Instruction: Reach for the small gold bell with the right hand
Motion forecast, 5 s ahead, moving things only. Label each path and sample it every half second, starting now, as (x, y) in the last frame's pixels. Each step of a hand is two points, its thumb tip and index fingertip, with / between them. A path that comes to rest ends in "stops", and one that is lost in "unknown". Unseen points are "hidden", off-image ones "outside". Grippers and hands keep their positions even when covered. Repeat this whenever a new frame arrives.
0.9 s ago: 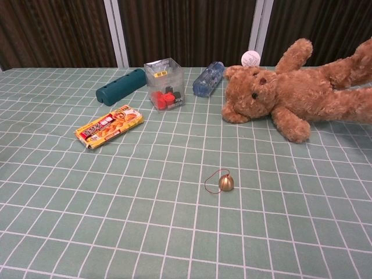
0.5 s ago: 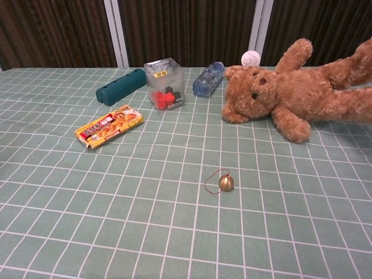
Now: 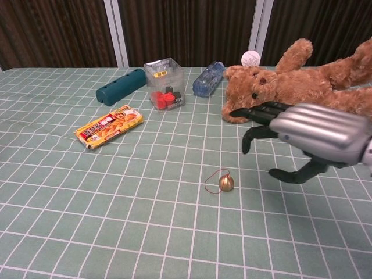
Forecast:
small gold bell with red string: (226, 183) (226, 183) (226, 183) (226, 183) (226, 183) (226, 183) (241, 174) (257, 163) (243, 168) (238, 178) (241, 184)
five-fingered robot hand: (270, 171)/(245, 153) (240, 181)/(226, 170) (234, 179)/(226, 171) (232, 178)/(228, 173) (230, 178)/(229, 175) (229, 176)/(229, 173) (242, 166)/(241, 163) (257, 156)/(257, 153) (246, 161)/(247, 158) (242, 171)/(242, 168) (245, 176)/(238, 171)

